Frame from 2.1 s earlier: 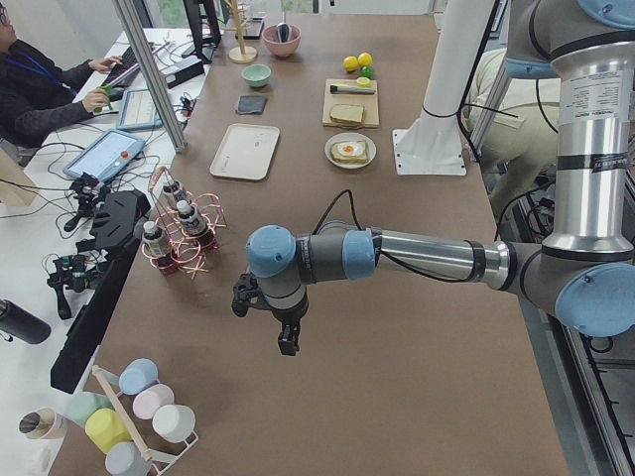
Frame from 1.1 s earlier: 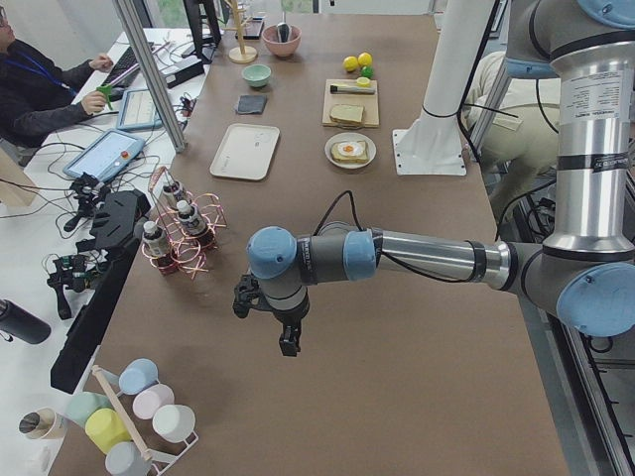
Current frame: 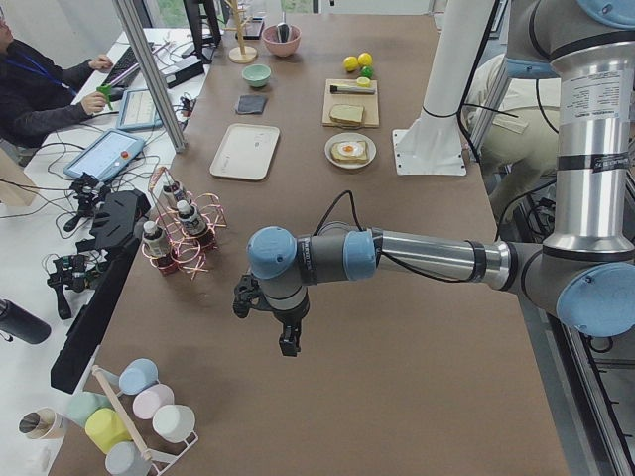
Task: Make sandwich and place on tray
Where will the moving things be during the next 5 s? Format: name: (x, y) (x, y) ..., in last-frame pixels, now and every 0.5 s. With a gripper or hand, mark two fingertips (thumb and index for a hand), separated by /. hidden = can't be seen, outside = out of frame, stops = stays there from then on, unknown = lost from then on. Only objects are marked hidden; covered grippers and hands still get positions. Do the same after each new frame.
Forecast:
seated person's left hand (as seen in image): (100, 93)/(106, 97) (100, 93)/(106, 97) (100, 93)/(106, 97) (100, 93)/(106, 97) (100, 93)/(106, 97) (100, 94)/(106, 97) (79, 80)/(85, 82) (52, 63)/(60, 63) (30, 48)/(38, 47) (63, 71)/(70, 71) (78, 82)/(84, 83)
seated person's right hand (as seen in image): (106, 66)/(113, 62) (106, 66)/(113, 62) (106, 66)/(113, 62) (106, 66)/(113, 62) (104, 66)/(111, 61) (45, 40)/(47, 31) (36, 37)/(37, 27) (39, 38)/(39, 28) (42, 41)/(42, 31) (48, 57)/(45, 48) (48, 64)/(44, 56)
robot's left gripper: (296, 349)/(303, 312) (296, 348)/(303, 312) (292, 342)/(300, 306) (285, 331)/(295, 296) (271, 301)/(284, 266) (255, 268)/(273, 237) (246, 230)/(263, 202) (257, 193)/(272, 167) (283, 169)/(292, 145) (304, 158)/(310, 136) (306, 157)/(312, 135)
robot's right gripper: (335, 6)/outside (335, 6)/outside (335, 6)/outside (335, 6)/outside (336, 6)/outside (333, 6)/outside (322, 5)/outside (311, 18)/(310, 9) (305, 42)/(307, 34) (313, 72)/(317, 63) (328, 94)/(333, 86)

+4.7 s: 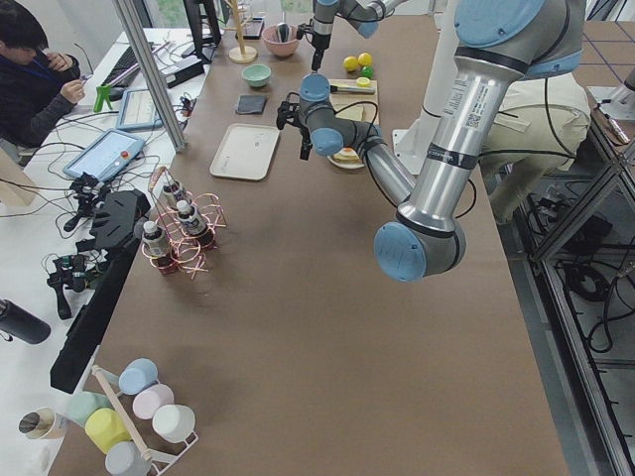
seated person's right hand (as seen in image): (51, 64)/(47, 56) (46, 64)/(43, 56) (40, 64)/(39, 56) (36, 63)/(35, 55) (38, 65)/(36, 57) (44, 65)/(42, 56) stops
standing person's hand: outside outside outside outside outside (519, 138)/(515, 145) (539, 165)/(535, 171) (563, 199)/(560, 204) (556, 222)/(552, 229) (549, 246)/(543, 254) (543, 264)/(537, 274)
robot's right gripper: (320, 84)/(324, 75) (331, 99)/(336, 91) (335, 105)/(337, 100) (337, 107)/(340, 102) (339, 107)/(341, 103) (340, 108)/(342, 104) (341, 108)/(342, 107) (339, 103)/(340, 102) (334, 90)/(335, 90) (337, 88)/(337, 88) (342, 112)/(342, 112)

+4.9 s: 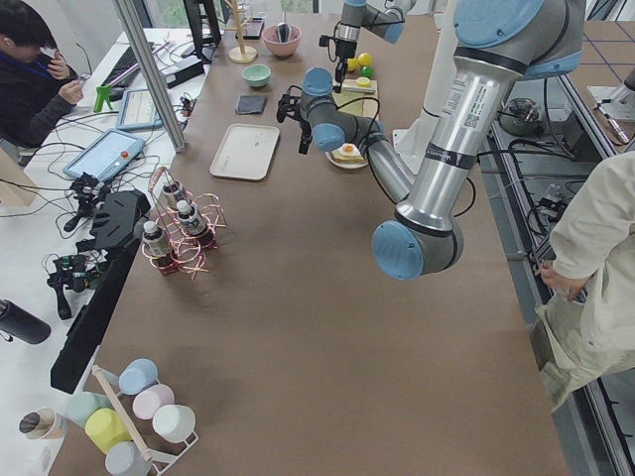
plain bread slice: (348, 101) (349, 127) (350, 148) stops
seated person's left hand (as seen in image): (76, 82)/(82, 82) (49, 56)/(54, 54) (24, 33)/(29, 29) (15, 26)/(24, 22) (18, 28)/(28, 22) (21, 29)/(32, 23) (37, 39)/(46, 35) (82, 68)/(88, 73) (83, 71)/(89, 77) (84, 75)/(90, 81) (85, 78)/(91, 83)
seated person's right hand (as seen in image): (50, 68)/(52, 59) (46, 51)/(47, 41) (43, 35)/(41, 26) (36, 33)/(33, 24) (41, 36)/(38, 26) (46, 39)/(43, 28) (55, 50)/(55, 41) (75, 77)/(81, 79) outside outside outside
robot's left gripper: (304, 152)/(310, 130) (304, 152)/(311, 130) (304, 152)/(310, 130) (304, 153)/(310, 130) (304, 153)/(310, 131) (305, 153)/(312, 131) (312, 156)/(318, 135) (321, 159)/(328, 138) (329, 166)/(336, 146) (347, 173)/(353, 154) (349, 175)/(354, 158)
robot's right gripper: (341, 106)/(341, 106) (345, 130)/(345, 130) (346, 137)/(346, 137) (345, 138)/(345, 137) (336, 127)/(337, 122) (317, 99)/(320, 92) (305, 67)/(308, 57) (314, 26)/(313, 16) (329, 1)/outside stops

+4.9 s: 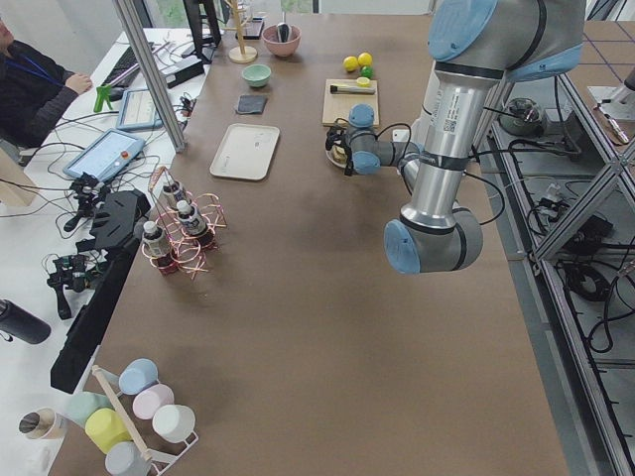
round white plate: (350, 151) (350, 151) (350, 151) (350, 151) (350, 150) (349, 149) (339, 147) (329, 146) (300, 143) (270, 141) (254, 143)
seated person's left hand (as seen in image): (85, 78)/(91, 83) (85, 78)/(91, 83) (85, 77)/(91, 82) (85, 76)/(91, 80) (83, 75)/(89, 77) (79, 73)/(85, 71) (78, 72)/(83, 70) (77, 71)/(81, 69) (78, 73)/(83, 73) stops
robot's left gripper: (349, 175)/(354, 157) (349, 173)/(352, 163) (349, 172)/(351, 165) (350, 172)/(351, 166) (349, 172)/(351, 167) (348, 168)/(349, 166) (343, 166)/(343, 166) (328, 164)/(328, 164) (298, 159)/(298, 159) (262, 159)/(262, 158) (244, 159)/(244, 159)

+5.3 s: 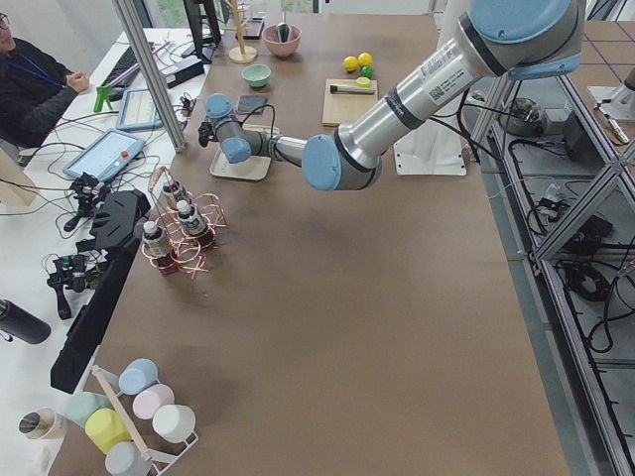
robot's left gripper: (242, 160)/(242, 160) (241, 163)/(242, 160) (238, 167)/(242, 148) (255, 173)/(259, 152) (281, 191)/(285, 168) (280, 233)/(290, 206) (268, 267)/(284, 239) (272, 324)/(291, 295) (287, 358)/(303, 324) (289, 361)/(304, 327) (292, 365)/(306, 330)

